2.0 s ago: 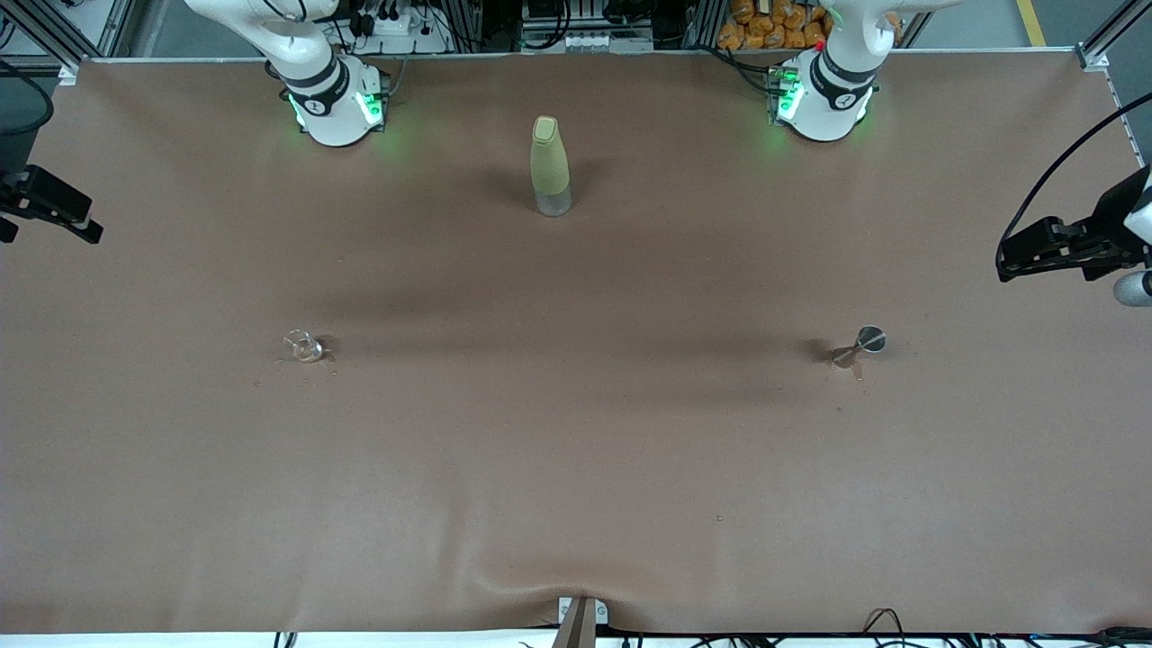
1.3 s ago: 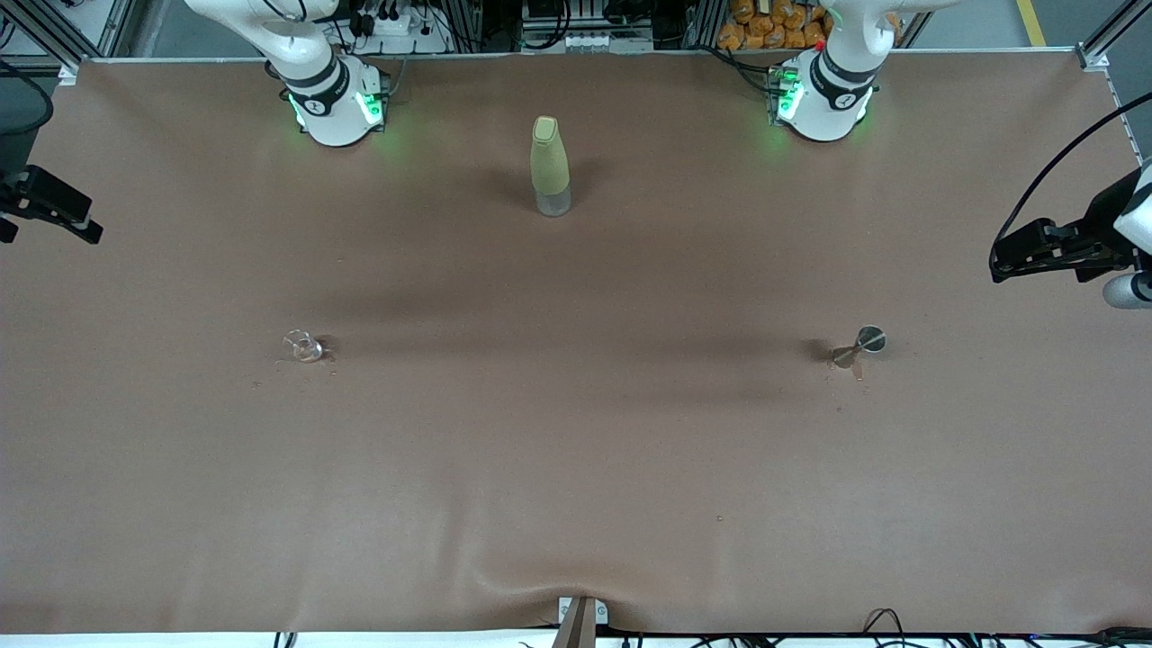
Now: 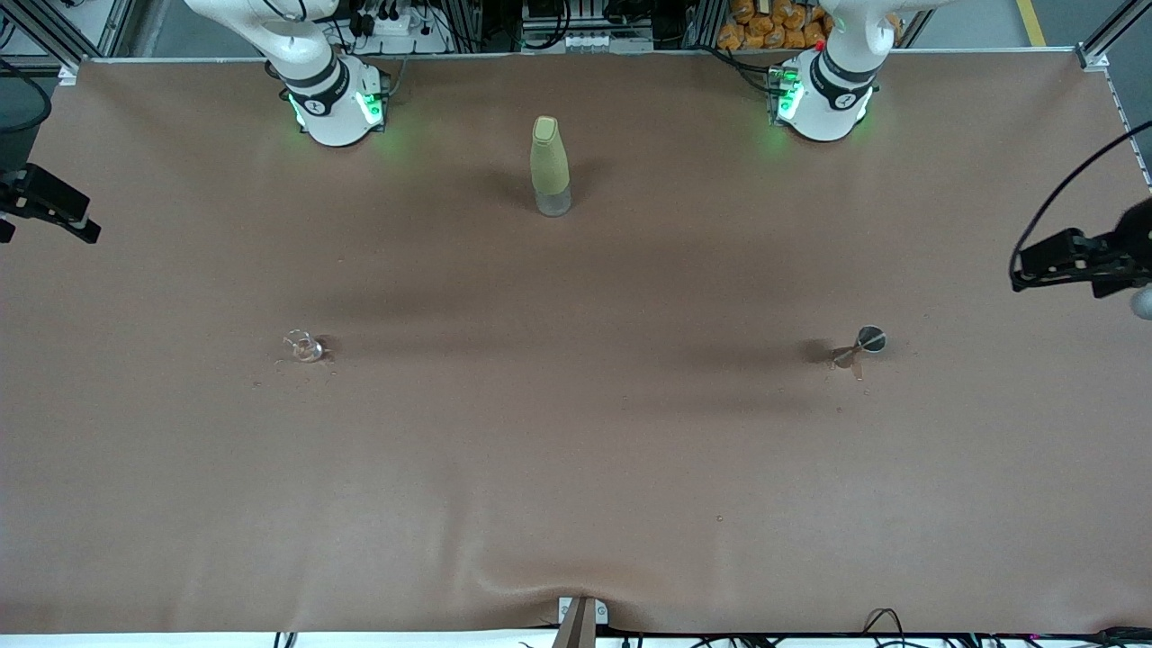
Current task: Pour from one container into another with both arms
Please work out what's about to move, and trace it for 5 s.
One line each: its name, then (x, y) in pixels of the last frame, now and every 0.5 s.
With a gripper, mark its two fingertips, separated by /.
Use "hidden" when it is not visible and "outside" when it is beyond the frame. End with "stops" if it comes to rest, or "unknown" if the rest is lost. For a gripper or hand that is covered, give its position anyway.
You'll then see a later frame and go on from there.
robot's left gripper: (1017, 286)/(1092, 292) (1062, 299)/(1126, 324) (1044, 316)/(1083, 359) (1030, 327)/(1057, 377) (999, 322)/(1010, 374) (950, 326)/(950, 377) (928, 327)/(927, 378) (906, 333)/(904, 382) (884, 335)/(882, 384) (866, 338)/(865, 387) (853, 343)/(853, 385)
robot's right gripper: (12, 236)/(93, 237) (13, 232)/(94, 232) outside/(74, 194) outside/(29, 162) outside/(18, 160) outside/(32, 186) (60, 290)/(86, 230) (105, 305)/(125, 250) (150, 328)/(164, 276) (194, 346)/(206, 299) (226, 348)/(237, 303)

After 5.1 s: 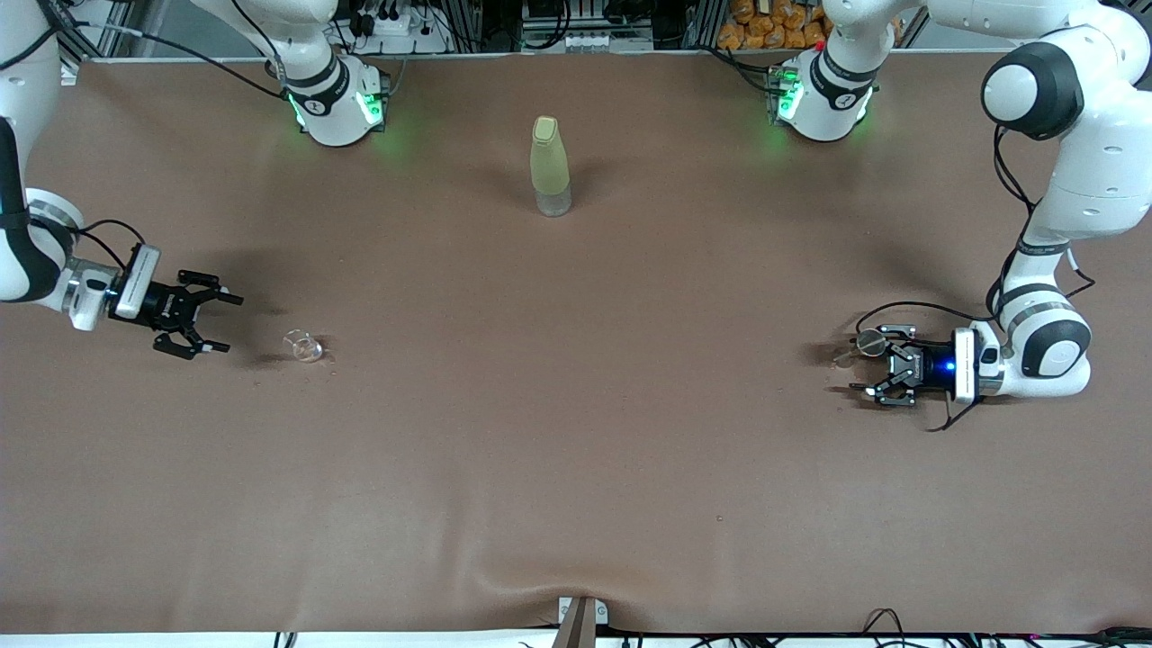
metal double-cone jigger: (860, 347) (860, 347) (860, 347) (860, 347) (860, 347) (861, 348) (864, 351) (872, 354) (866, 361) (835, 372) (741, 385)
robot's left gripper: (852, 343)/(852, 384) (851, 342)/(850, 378) (850, 341)/(848, 371) (855, 338)/(854, 368) (855, 338)/(854, 365) (853, 340)/(852, 359) (853, 343)/(853, 356) (862, 349)/(862, 360) (856, 354)/(856, 365) (826, 372)/(826, 383) (724, 406)/(725, 418)
robot's right gripper: (229, 348)/(242, 304) (239, 352)/(256, 308) (248, 359)/(268, 317) (255, 364)/(276, 323) (266, 371)/(287, 329) (285, 376)/(305, 334) (300, 379)/(319, 337) (311, 381)/(329, 340) (324, 371)/(331, 355) (333, 366)/(335, 358) (344, 361)/(347, 353)

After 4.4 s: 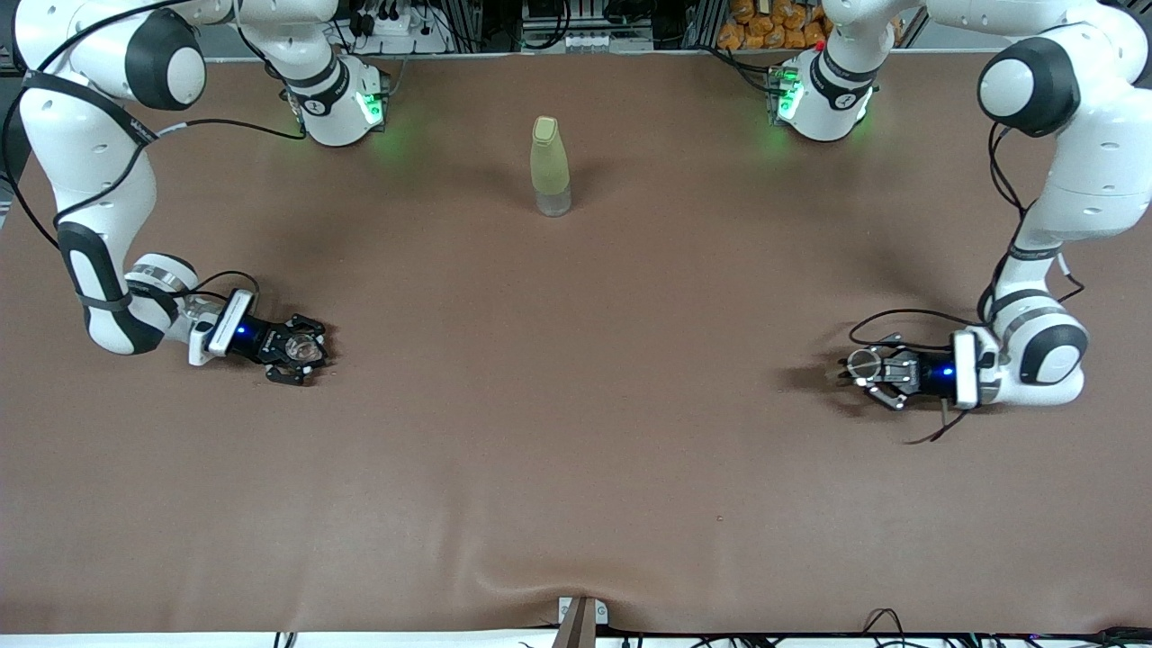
small clear glass cup: (304, 347) (307, 341) (310, 335) (311, 313) (319, 284) (355, 272) (402, 271) (448, 269) (491, 267) (505, 271) (511, 288)
metal double-cone jigger: (855, 369) (761, 382) (668, 395) (603, 391) (551, 374) (520, 358) (512, 351) stops
robot's left gripper: (842, 364)/(842, 375) (751, 401)/(752, 413) (638, 402)/(639, 414) (603, 387)/(604, 399) (539, 370)/(541, 381) (517, 357)/(518, 368) (511, 352)/(512, 363) stops
robot's right gripper: (331, 366)/(334, 359) (342, 362)/(345, 355) (348, 354)/(350, 346) (348, 322)/(350, 313) (358, 288)/(358, 279) (395, 273)/(395, 264) (442, 277)/(442, 268) (498, 278)/(499, 269) (534, 275)/(535, 266) (546, 283)/(548, 274) (550, 301)/(552, 292)

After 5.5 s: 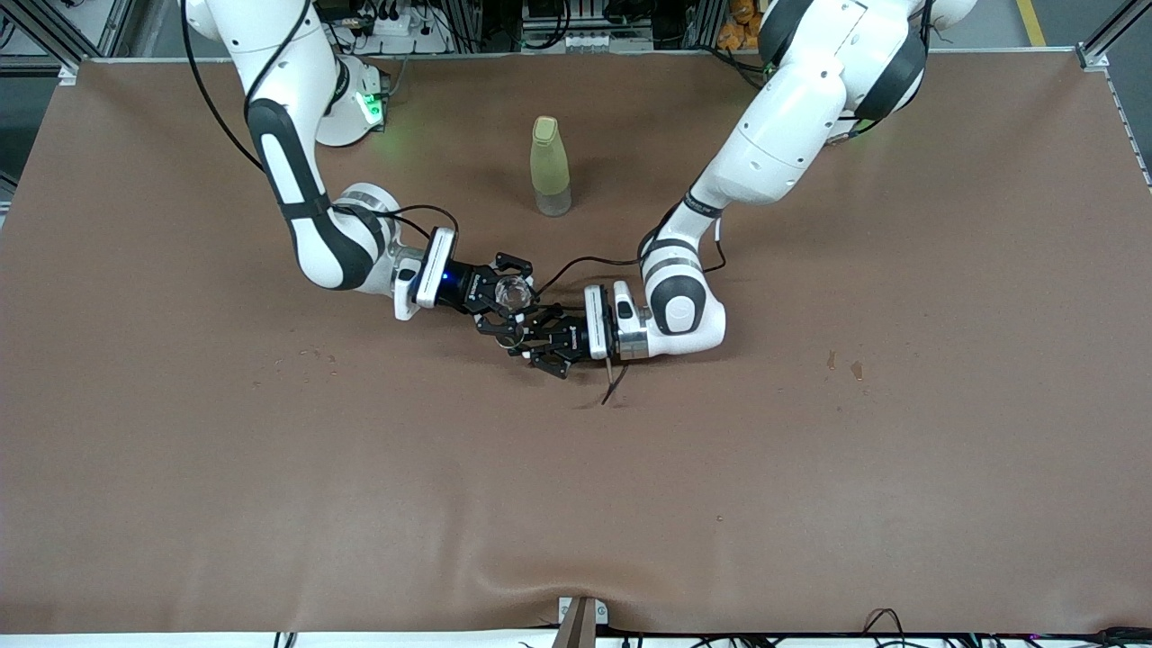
robot's right gripper: (551, 309)/(553, 301) (554, 307)/(556, 298) (556, 304)/(558, 295) (553, 297)/(555, 288) (554, 296)/(555, 287) (557, 292)/(559, 283) (560, 289)/(560, 281) (563, 285)/(564, 278) stops

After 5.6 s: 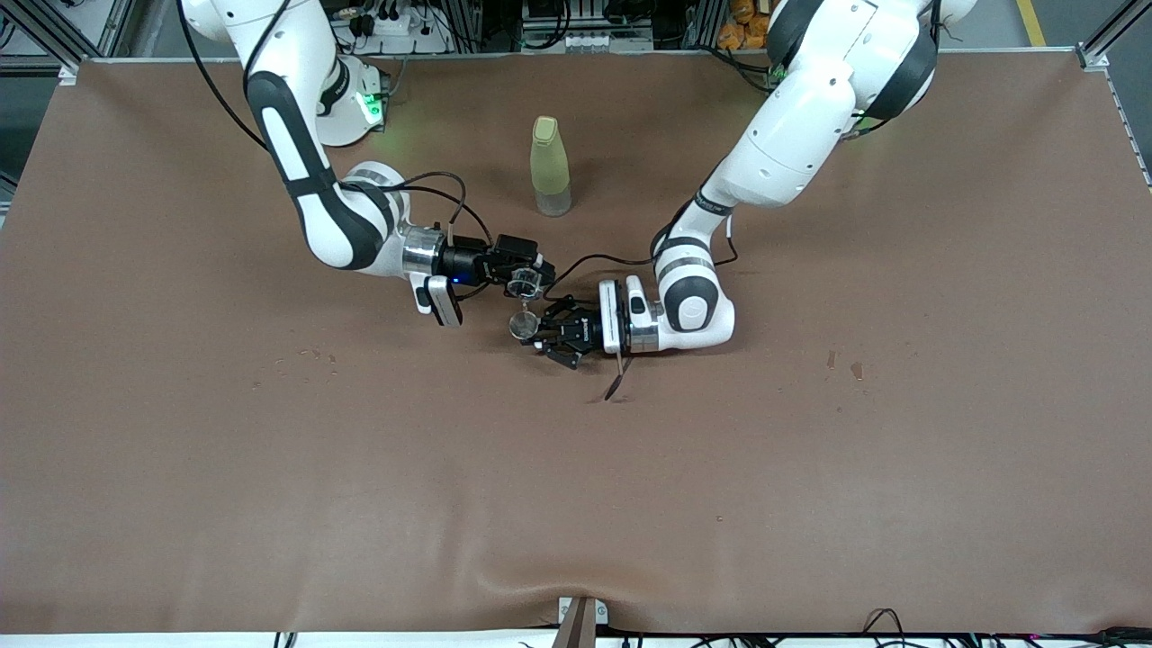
small clear glass cup: (524, 281) (525, 281) (526, 283) (527, 285) (525, 288) (524, 290) (525, 285) (455, 284) (375, 283) (296, 283) (275, 286)
metal double-cone jigger: (524, 329) (526, 331) (526, 329) (527, 327) (527, 322) (527, 320) (534, 327) (595, 338) (663, 351) (731, 363) (815, 348)
robot's left gripper: (519, 331)/(520, 341) (521, 333)/(521, 344) (519, 330)/(520, 341) (521, 328)/(522, 339) (521, 322)/(522, 333) (521, 320)/(521, 331) (525, 325)/(526, 336) (552, 348)/(553, 360) (619, 368)/(620, 380) (715, 362)/(715, 374) (800, 347)/(801, 359)
robot's right gripper: (568, 278)/(568, 273) (569, 277)/(569, 272) (569, 276)/(569, 273) (569, 277)/(569, 274) (567, 281)/(566, 278) (566, 283)/(564, 280) (567, 279)/(566, 277) (505, 282)/(505, 274) (400, 283)/(400, 273) (337, 289)/(337, 280) (309, 298)/(310, 289)

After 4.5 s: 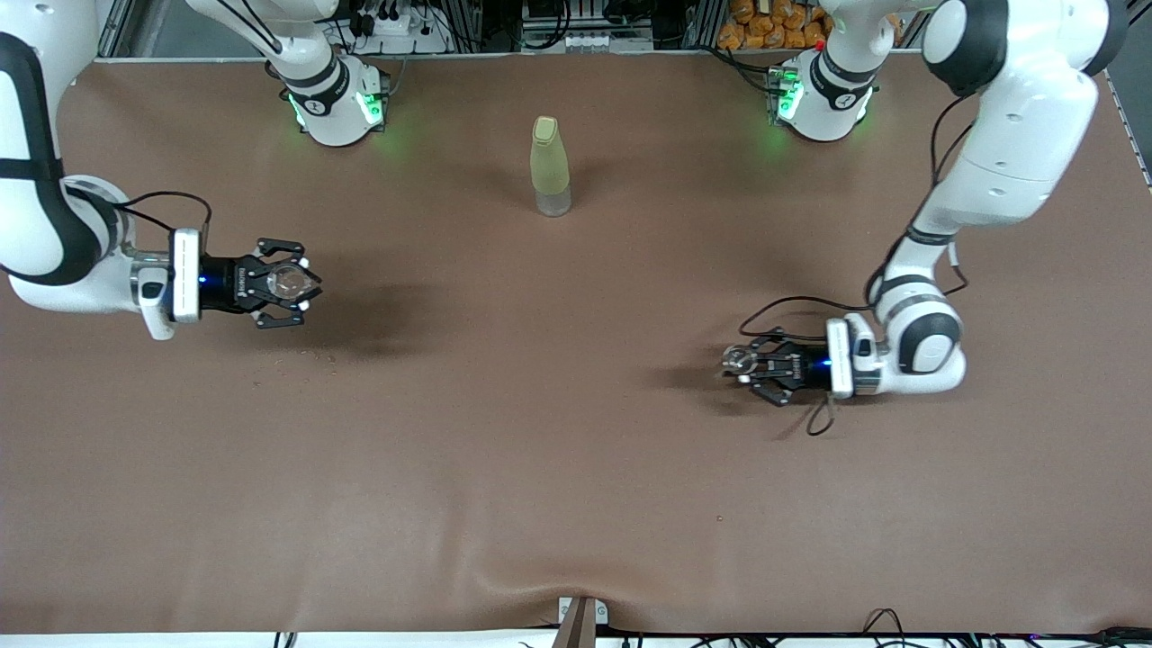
small clear glass cup: (290, 283) (275, 287) (287, 299) (298, 310) (306, 318) (314, 327) stops
metal double-cone jigger: (736, 364) (821, 346) (885, 331) (896, 330) (877, 336) (858, 342) stops
robot's left gripper: (723, 361)/(723, 373) (805, 345)/(806, 357) (884, 328)/(885, 340) (880, 326)/(882, 337) (848, 332)/(849, 343) (845, 338)/(846, 349) (844, 340)/(845, 351) stops
robot's right gripper: (333, 290)/(333, 281) (309, 298)/(310, 290) (324, 307)/(325, 300) (329, 323)/(329, 316) (342, 332)/(343, 324) (343, 337)/(344, 322) (340, 345)/(341, 313) (314, 354)/(317, 314) (249, 344)/(253, 297) (193, 328)/(204, 278) (132, 301)/(158, 254)

